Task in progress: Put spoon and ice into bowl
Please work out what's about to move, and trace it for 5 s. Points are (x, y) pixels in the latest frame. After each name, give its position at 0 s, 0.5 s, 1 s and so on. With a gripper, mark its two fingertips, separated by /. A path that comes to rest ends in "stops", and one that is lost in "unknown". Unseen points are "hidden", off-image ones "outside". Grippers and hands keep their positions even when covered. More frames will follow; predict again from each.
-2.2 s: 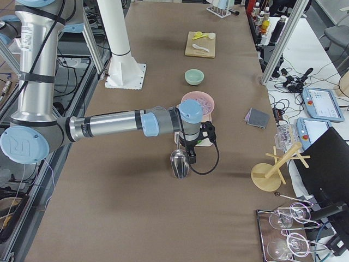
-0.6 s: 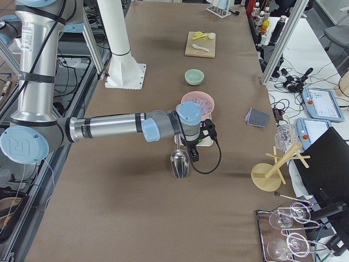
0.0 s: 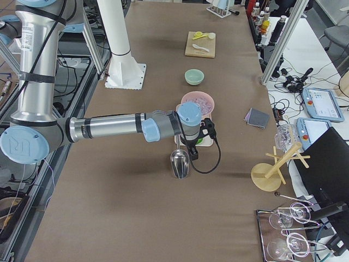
clear ice cube: hidden hidden (194, 107) (194, 107) (194, 107) (194, 107) (194, 106) (195, 104) (195, 94) (194, 79) (194, 76)
robot's left gripper: outside outside outside outside outside outside outside outside outside (207, 10)/(208, 14) (211, 25)/(212, 30)
robot's right gripper: (186, 139)/(192, 156) (189, 129)/(195, 144) (196, 94)/(198, 108) (193, 91)/(192, 102) (196, 98)/(193, 107) (198, 100)/(195, 107) (198, 101)/(196, 107) (198, 101)/(196, 104) (201, 91)/(200, 94) (201, 72)/(199, 75) (192, 71)/(190, 74)

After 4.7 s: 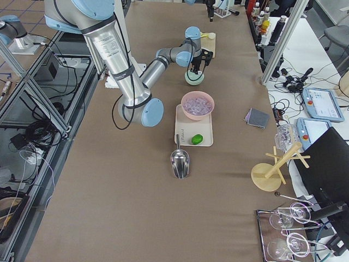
clear ice cube: (194, 73) (194, 77) (193, 80) (193, 80) (193, 80) (193, 80) (193, 80) (193, 80) hidden hidden hidden
robot's left gripper: (209, 16)/(210, 20) (211, 28)/(213, 34) (211, 36)/(212, 41) (208, 42)/(207, 47) (205, 44)/(203, 48) (202, 48)/(200, 50) (202, 49)/(201, 50) (201, 60)/(201, 60) (201, 72)/(201, 72) (201, 67)/(201, 70) (205, 39)/(205, 44)
robot's right gripper: (198, 71)/(196, 74) (189, 71)/(188, 74) (192, 65)/(188, 74) (201, 65)/(197, 76) (205, 67)/(201, 78) (206, 67)/(201, 79) (206, 67)/(202, 79) (206, 75)/(203, 88) (207, 86)/(205, 101) (206, 89)/(204, 103) (202, 94)/(202, 108)

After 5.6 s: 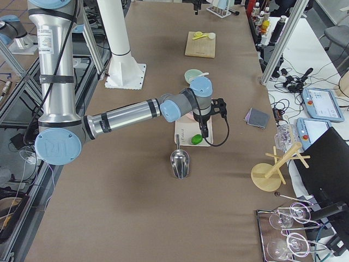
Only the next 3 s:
robot's left gripper: (199, 9)/(196, 14) outside/(191, 3) outside/(189, 2) stops
robot's right gripper: (200, 120)/(204, 135) (194, 133)/(199, 149) (191, 139)/(195, 155) (194, 147)/(199, 163) (198, 148)/(203, 165) (199, 148)/(204, 165) (198, 151)/(203, 168)

